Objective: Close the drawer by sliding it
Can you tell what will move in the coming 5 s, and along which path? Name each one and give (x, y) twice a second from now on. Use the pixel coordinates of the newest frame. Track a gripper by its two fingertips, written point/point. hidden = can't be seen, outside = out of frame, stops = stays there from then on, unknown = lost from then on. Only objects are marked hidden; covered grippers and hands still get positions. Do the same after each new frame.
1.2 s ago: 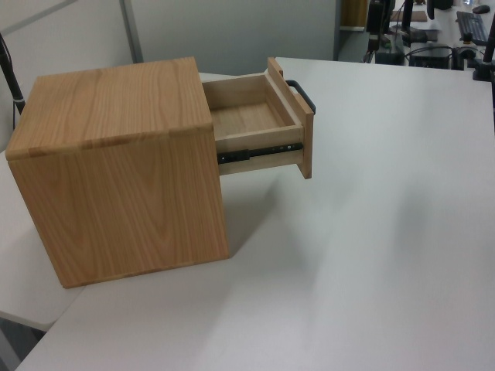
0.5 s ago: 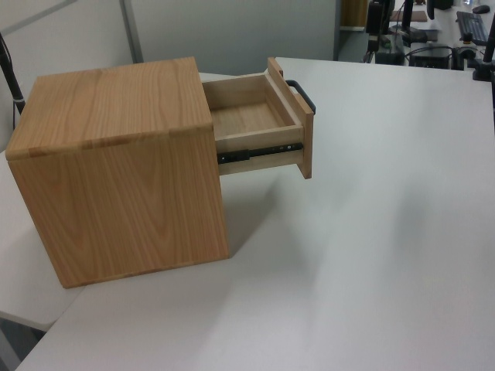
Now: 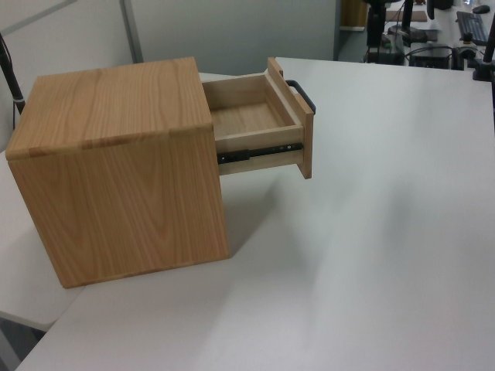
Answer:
wooden drawer with black handle: (252, 122) (252, 122) (249, 123) (232, 125) (201, 129) (179, 132) (170, 133) (164, 134) stops
gripper: (375, 47)/(372, 63) (349, 76)/(346, 84) (315, 96)/(314, 97) (291, 101)/(291, 101) (258, 100)/(258, 100) (235, 98)/(235, 98) (224, 99)/(224, 99) (221, 102)/(221, 101) (266, 82)/(264, 82) (359, 55)/(335, 65) (397, 28)/(378, 43)

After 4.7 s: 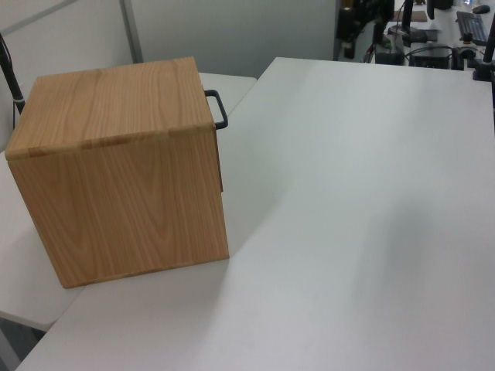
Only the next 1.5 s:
gripper: (375, 45)/(349, 58) (400, 24)/(386, 39) (389, 27)/(381, 42) (380, 31)/(371, 44)

